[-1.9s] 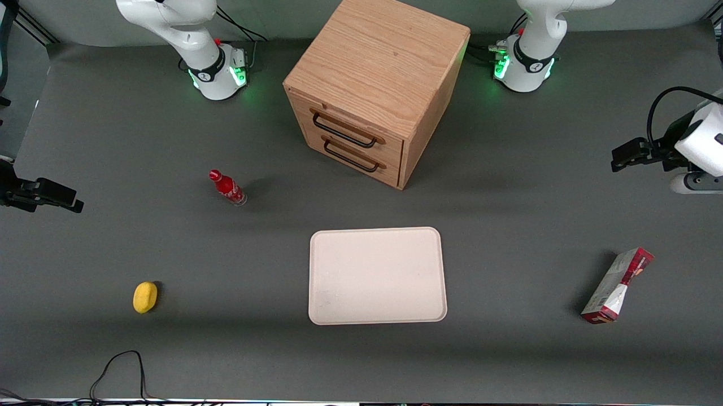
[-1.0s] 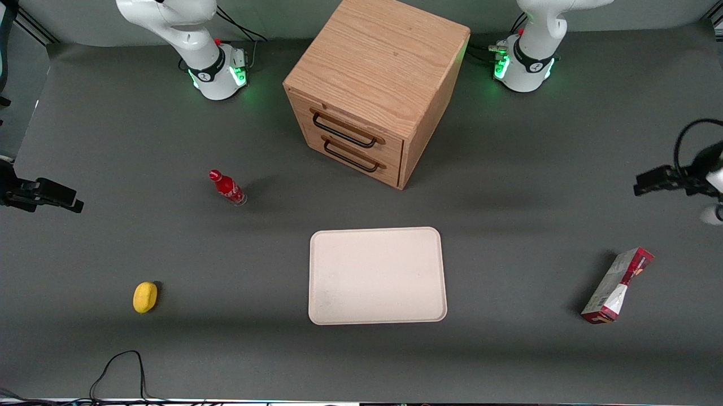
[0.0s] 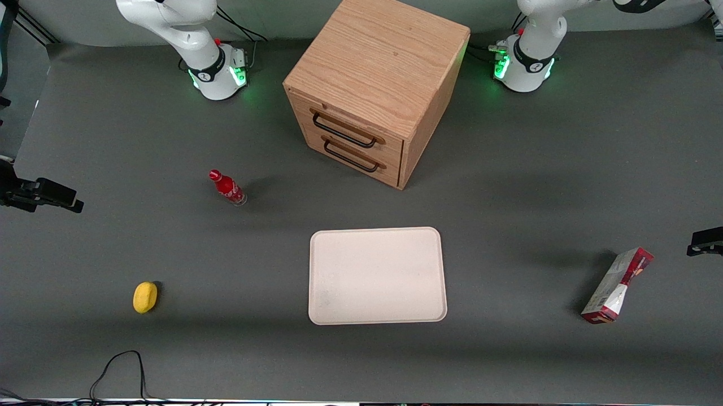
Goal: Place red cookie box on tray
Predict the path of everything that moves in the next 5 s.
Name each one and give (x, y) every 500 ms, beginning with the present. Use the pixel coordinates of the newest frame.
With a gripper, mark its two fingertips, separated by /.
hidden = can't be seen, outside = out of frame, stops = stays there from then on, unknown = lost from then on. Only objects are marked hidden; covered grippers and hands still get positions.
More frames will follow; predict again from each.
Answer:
red and white cookie box: (617, 285) (617, 285) (617, 285) (617, 285) (617, 285) (617, 285) (617, 285) (623, 291) (646, 285) (675, 275) (702, 255)
gripper: (691, 252)/outside (687, 250)/outside (674, 256)/(717, 284) (652, 266)/(690, 292) (625, 279)/(657, 302) (613, 283)/(644, 306) (613, 282)/(643, 304) (622, 291)/(629, 296) (625, 293)/(626, 294) (661, 290)/(662, 291) (718, 248)/(720, 249)

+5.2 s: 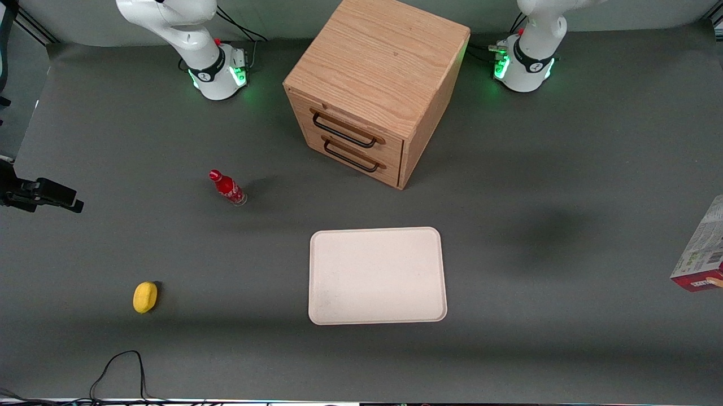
red and white cookie box: (714, 240) (667, 225) (586, 207) (477, 196) (435, 220) (429, 247) (426, 260) stops
gripper: outside (705, 219)/(707, 220) (579, 210)/(581, 210) (459, 194)/(460, 194) (438, 207)/(439, 207) (425, 246)/(426, 246) (425, 257)/(426, 257) (423, 262)/(424, 262) (424, 266)/(431, 265) (421, 250)/(453, 248) (445, 203)/(489, 199)

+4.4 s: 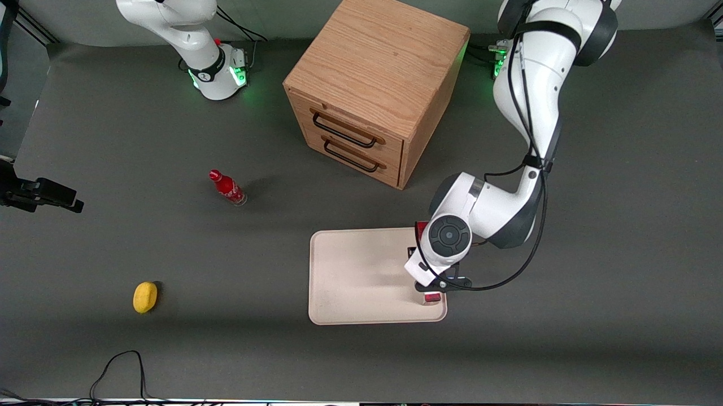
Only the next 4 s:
gripper: (422, 255)/(448, 253) (437, 215)/(478, 212) (497, 189)/(543, 182) (578, 189)/(624, 184) (606, 195)/(653, 190) (622, 199)/(669, 192) (620, 191)/(666, 187) (614, 190)/(660, 187) (611, 187)/(659, 185)

